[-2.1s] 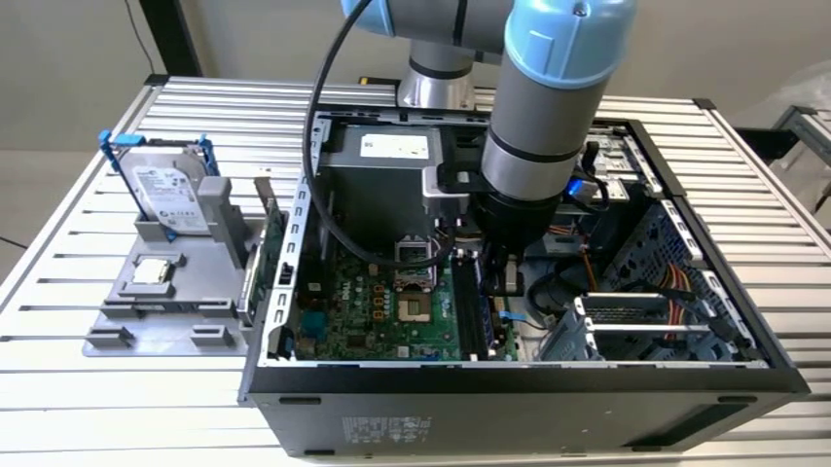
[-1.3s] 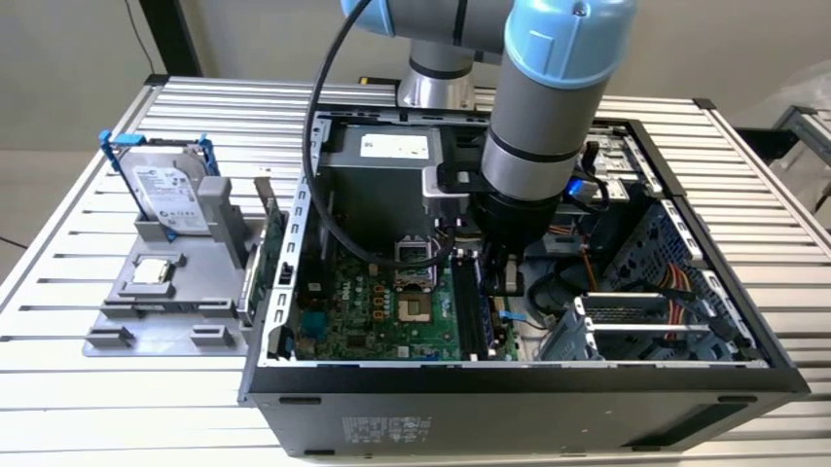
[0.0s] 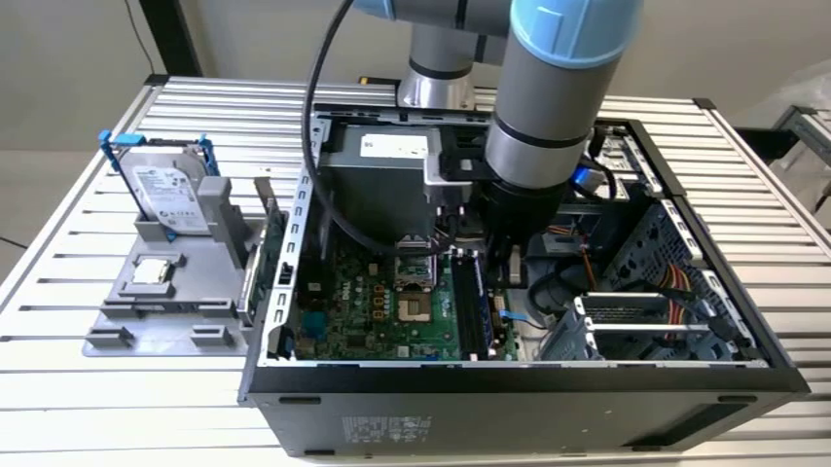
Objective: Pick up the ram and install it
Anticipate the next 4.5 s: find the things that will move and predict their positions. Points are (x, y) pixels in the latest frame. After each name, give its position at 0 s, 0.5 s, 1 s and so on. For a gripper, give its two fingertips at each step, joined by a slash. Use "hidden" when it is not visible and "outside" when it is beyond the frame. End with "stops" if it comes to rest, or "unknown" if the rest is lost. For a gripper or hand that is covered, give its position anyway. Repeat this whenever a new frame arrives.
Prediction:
gripper: (490, 285)/(490, 285) (491, 281)/(491, 281) (493, 276)/(493, 276) (494, 272)/(494, 272) (496, 268)/(496, 268) (497, 264)/(497, 264) stops

